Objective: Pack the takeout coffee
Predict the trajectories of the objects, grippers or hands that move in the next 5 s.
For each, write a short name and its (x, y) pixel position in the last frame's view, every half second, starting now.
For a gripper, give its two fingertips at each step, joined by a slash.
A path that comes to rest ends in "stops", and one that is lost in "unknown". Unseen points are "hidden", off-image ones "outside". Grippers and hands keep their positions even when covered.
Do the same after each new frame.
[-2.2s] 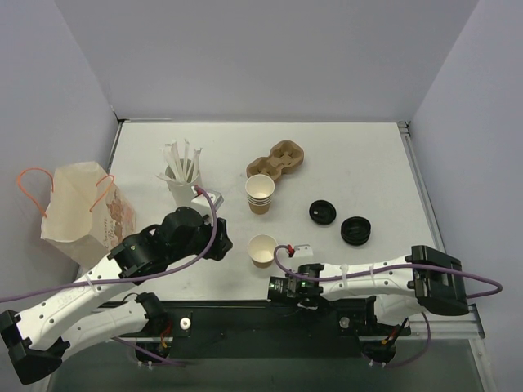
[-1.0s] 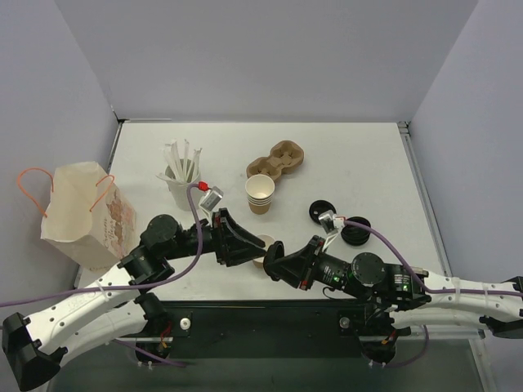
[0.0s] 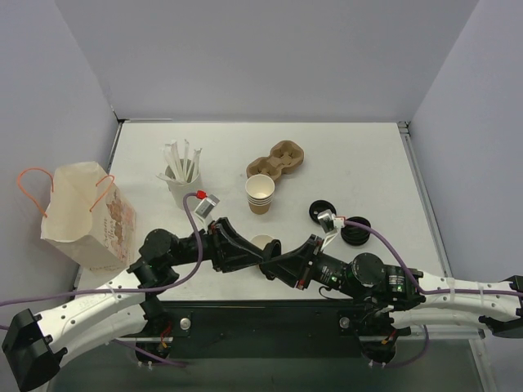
black cup lid: (271, 259) (270, 253) (258, 241) (247, 237) hidden hidden hidden (265, 248) stops
robot's left gripper: (265, 253)/(263, 258) (264, 254)/(264, 254) (252, 232)/(252, 232) (248, 245)/(248, 245) (259, 244)/(259, 244) (266, 249)/(266, 249) (271, 251)/(271, 251) (274, 251)/(274, 251) (274, 250)/(276, 251) (268, 237)/(279, 242) (235, 233)/(249, 236)
robot's right gripper: (262, 266)/(262, 265) (263, 266)/(265, 263) (280, 269)/(296, 261) (296, 272)/(320, 266) (303, 270)/(328, 266) (303, 270)/(328, 266) (304, 270)/(329, 267) (305, 271)/(330, 268) (305, 271)/(330, 268) (302, 270)/(328, 266) (281, 241)/(305, 239)

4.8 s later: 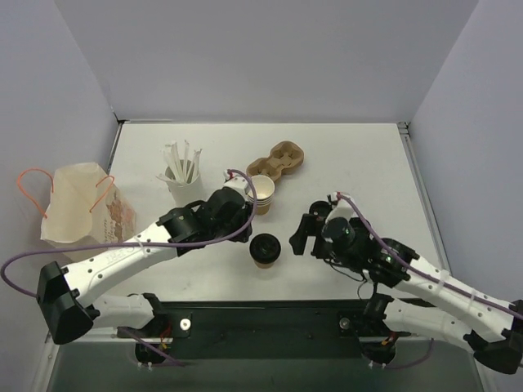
robot's left gripper: (238, 227)/(252, 231) (240, 238)/(253, 241) (237, 245)/(249, 247) (238, 245)/(250, 246) (234, 240)/(246, 240) (239, 241)/(252, 242) (242, 242)/(255, 243) (244, 240)/(257, 241) (245, 240)/(258, 241) (246, 240)/(258, 241) (245, 236)/(258, 237)
robot's right gripper: (290, 242)/(316, 241) (268, 241)/(288, 238) (263, 244)/(273, 243) (264, 246)/(272, 245) (262, 243)/(269, 244) (260, 245)/(269, 247) (262, 248)/(277, 251) (279, 240)/(289, 241) (280, 244)/(286, 244) (278, 241)/(282, 242) (277, 241)/(280, 242)

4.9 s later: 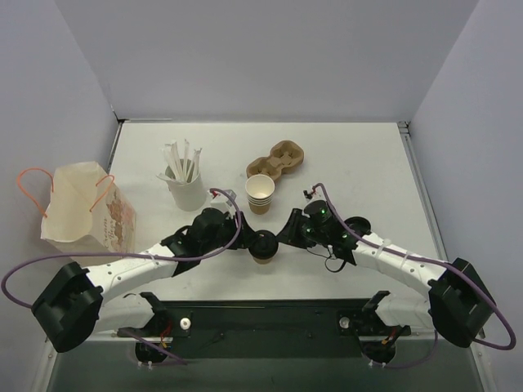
black cup lid: hidden hidden (322, 213) (323, 214) (333, 211) (344, 213) (352, 220) (359, 225) stops
robot's left gripper: (245, 236)/(258, 237) (241, 232)/(257, 234) (215, 213)/(237, 219) (198, 215)/(221, 223) (195, 215)/(219, 222) (193, 215)/(217, 222) (193, 216)/(216, 223) (192, 216)/(216, 223) (192, 216)/(216, 222) (192, 215)/(215, 222) (183, 212)/(208, 218)
robot's right gripper: (276, 241)/(279, 242) (294, 228)/(301, 229) (306, 217)/(314, 216) (305, 211)/(313, 209) (312, 215)/(314, 215) (335, 219)/(337, 219) (343, 228)/(345, 227) (343, 229)/(346, 229) (342, 227)/(345, 226) (338, 226)/(346, 225) (276, 233)/(298, 225)

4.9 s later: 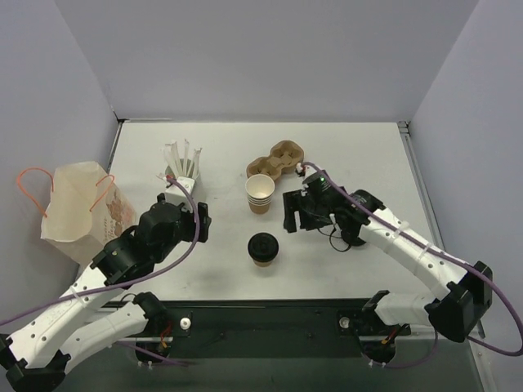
brown paper cup: (263, 250) (263, 250) (264, 248) (294, 224) (330, 197) stops
black cup lid: (263, 247) (263, 247) (264, 244) (294, 219) (331, 190) stops
robot's left gripper: (185, 213)/(210, 219) (166, 211)/(191, 213) (162, 210)/(188, 212) (159, 211)/(185, 212) (144, 210)/(171, 205) (126, 199)/(154, 190) (87, 192)/(110, 176) (85, 169)/(109, 154) (65, 153)/(90, 136) (73, 172)/(93, 156) (88, 174)/(90, 172)
robot's right gripper: (285, 226)/(305, 221) (249, 249)/(274, 235) (250, 249)/(270, 238) (285, 215)/(307, 211) (318, 184)/(344, 187) (322, 181)/(350, 183) (320, 196)/(348, 196) (314, 211)/(341, 208) (310, 216)/(337, 212) (308, 219)/(335, 214) (308, 220)/(335, 214)

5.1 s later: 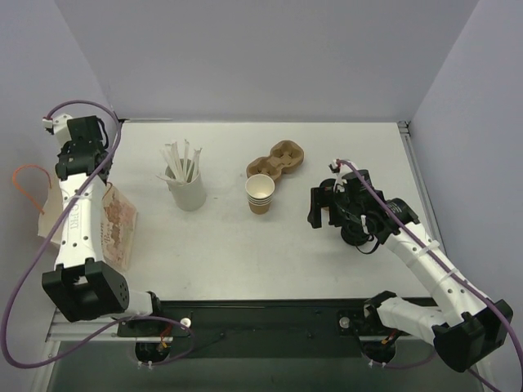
paper bag with orange handles: (87, 216) (86, 212) (135, 204) (173, 223) (226, 238) (233, 242) stops
robot's left gripper: (89, 173)/(89, 173) (86, 162)/(86, 162) (147, 171)/(147, 171) (195, 198)/(195, 198) (259, 222)/(259, 222) (279, 232)/(279, 232) (277, 221)/(288, 241) (260, 180)/(283, 199) (156, 170)/(185, 169) (152, 205)/(178, 201) (149, 206)/(175, 201)
robot's right gripper: (308, 220)/(335, 214) (313, 223)/(340, 218) (320, 224)/(348, 218) (325, 226)/(354, 221) (327, 227)/(356, 222) (328, 231)/(357, 226) (327, 231)/(356, 227) (321, 219)/(350, 216) (294, 154)/(319, 153) (275, 151)/(293, 148) (267, 158)/(283, 153)

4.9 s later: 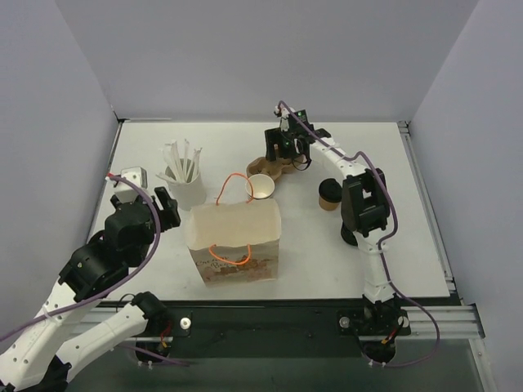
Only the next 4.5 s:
cardboard cup carrier: (276, 162) (277, 163) (285, 163) (291, 163) (292, 162) (293, 162) (294, 159) (295, 155) (299, 157) (303, 160)
robot's left gripper: (149, 205)/(175, 201) (153, 208)/(179, 204) (154, 208)/(180, 205) (156, 208)/(181, 205) (157, 210)/(183, 207) (160, 209)/(185, 206) (160, 209)/(186, 206) (161, 210)/(187, 207) (166, 208)/(191, 205) (166, 208)/(191, 206)
robot's right gripper: (267, 157)/(283, 152) (269, 159)/(280, 155) (278, 161)/(288, 159) (284, 159)/(293, 157) (287, 157)/(298, 156) (286, 156)/(298, 154) (288, 157)/(297, 156) (290, 151)/(300, 150) (295, 151)/(305, 151) (298, 156)/(308, 156)

